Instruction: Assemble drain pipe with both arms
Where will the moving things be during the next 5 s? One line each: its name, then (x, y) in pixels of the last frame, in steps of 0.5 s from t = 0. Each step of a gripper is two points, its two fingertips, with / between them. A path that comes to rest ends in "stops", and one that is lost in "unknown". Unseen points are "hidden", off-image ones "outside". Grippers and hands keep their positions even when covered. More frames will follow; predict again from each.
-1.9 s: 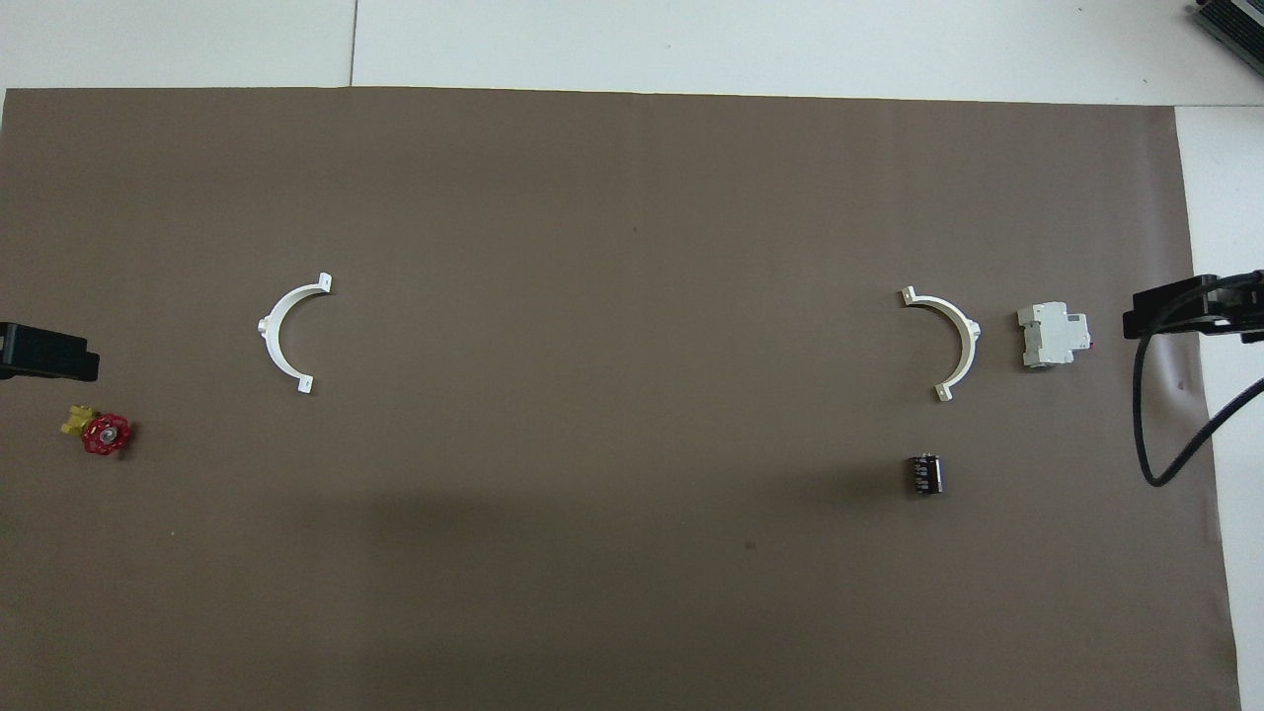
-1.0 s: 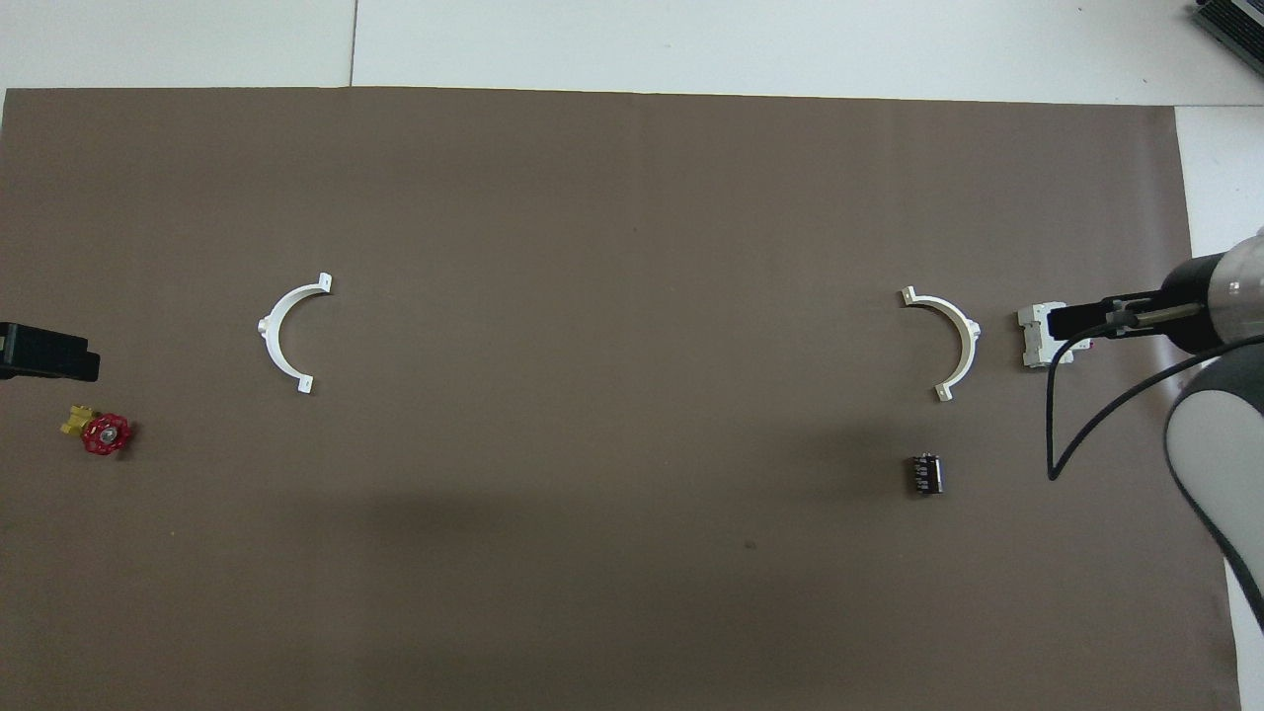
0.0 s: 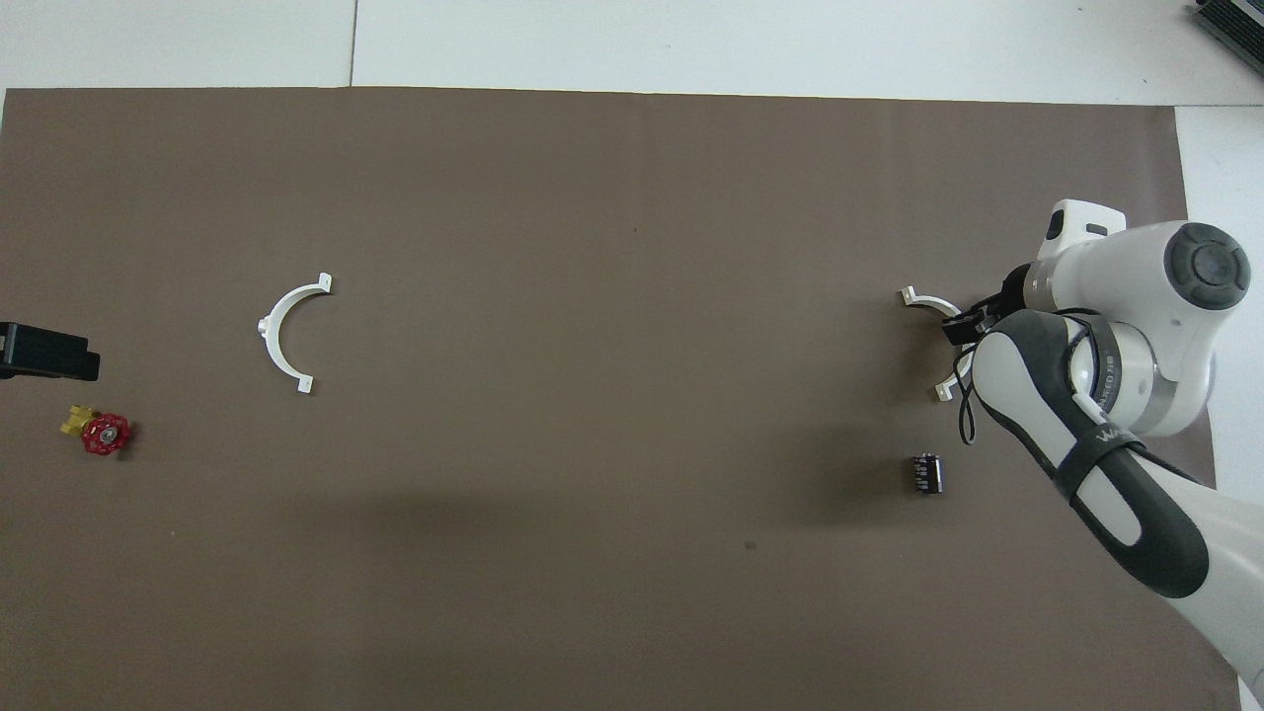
white half-ring pipe clamp: (944, 344) (944, 344) (954, 332) (843, 313) (723, 349) (659, 377) (629, 389) (614, 399) stops
left gripper: (97, 357)/(97, 377) (100, 357)/(100, 377) (101, 357)/(101, 377) (117, 344)/(117, 364) (142, 338)/(142, 358) (175, 330)/(175, 350) (232, 316)/(232, 338) (287, 313)/(287, 332) (307, 306)/(307, 325) stops
right gripper: (944, 326)/(952, 344) (950, 331)/(957, 347) (962, 314)/(970, 332) (834, 297)/(839, 315) (700, 331)/(702, 351) (632, 364)/(634, 382) (597, 377)/(599, 395) (579, 391)/(581, 409) (605, 380)/(607, 399) (778, 301)/(780, 326) (999, 294)/(1000, 321)

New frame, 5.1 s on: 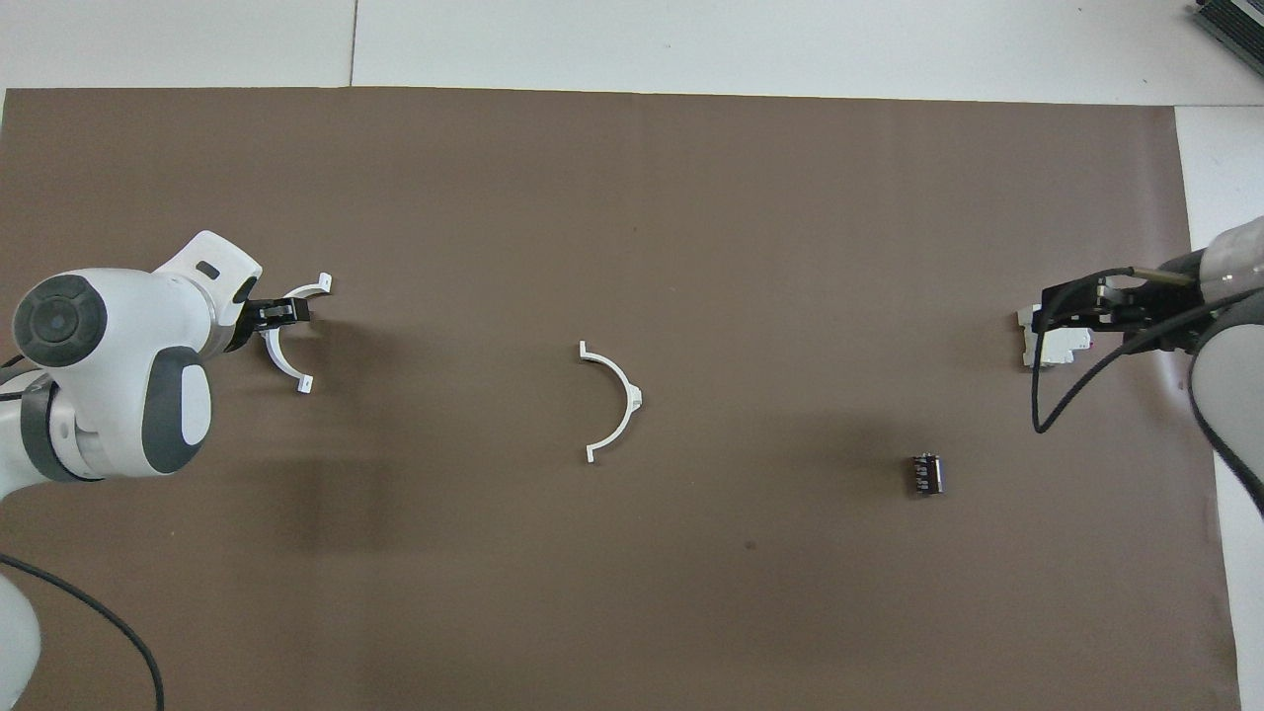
white half-ring pipe clamp: (292, 332) (300, 317) (320, 314) (485, 341) (535, 384) (549, 401) (555, 403) stops
left gripper: (306, 304)/(308, 320) (297, 306)/(299, 322) (316, 304)/(318, 320) (498, 326)/(498, 344) (550, 371)/(550, 389) (562, 391)/(562, 408) (569, 397)/(569, 414) (570, 395)/(570, 413) (571, 398)/(571, 415) (572, 400)/(572, 418) (581, 403)/(581, 421)
right gripper: (1041, 296)/(1041, 324) (1149, 329)/(1149, 353) (1163, 345)/(1163, 367) (1149, 348)/(1151, 369) stops

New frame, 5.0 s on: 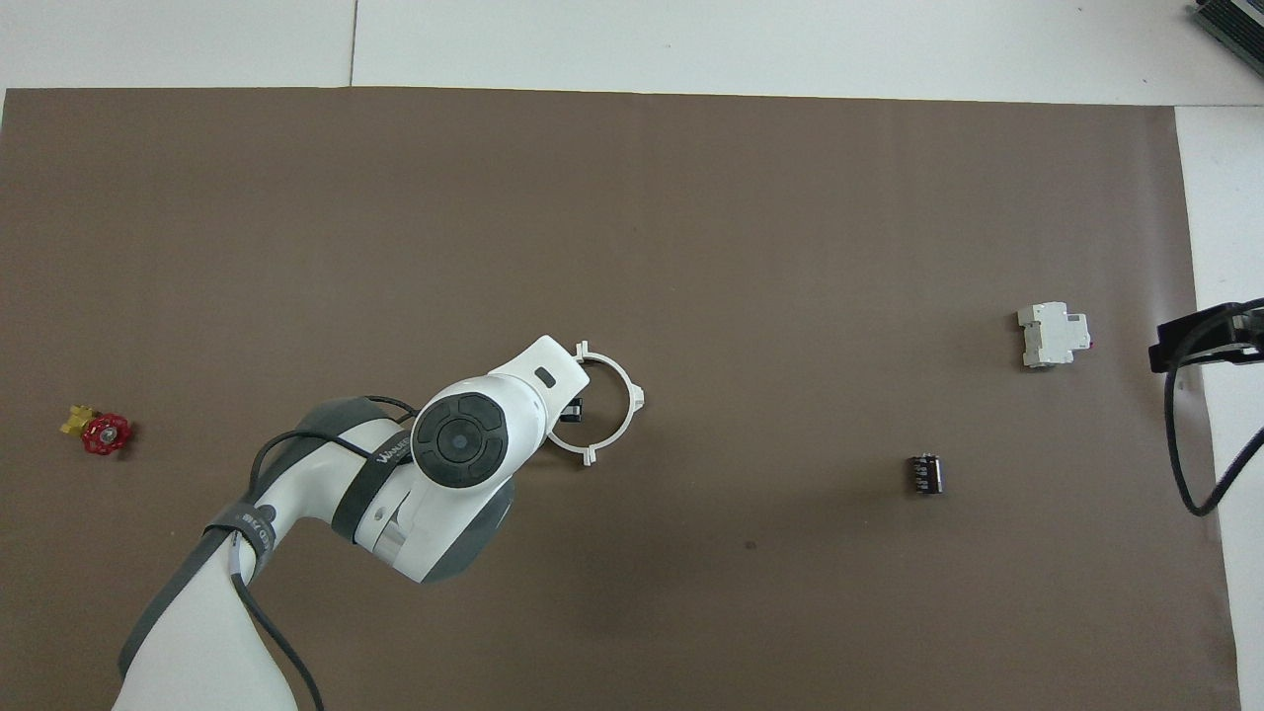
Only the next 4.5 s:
left gripper: (581, 403)/(581, 421) (556, 391)/(556, 410) (515, 372)/(514, 392) (474, 352)/(473, 374) (197, 347)/(192, 373) (139, 361)/(133, 384) (109, 346)/(104, 368) (82, 346)/(78, 367) stops

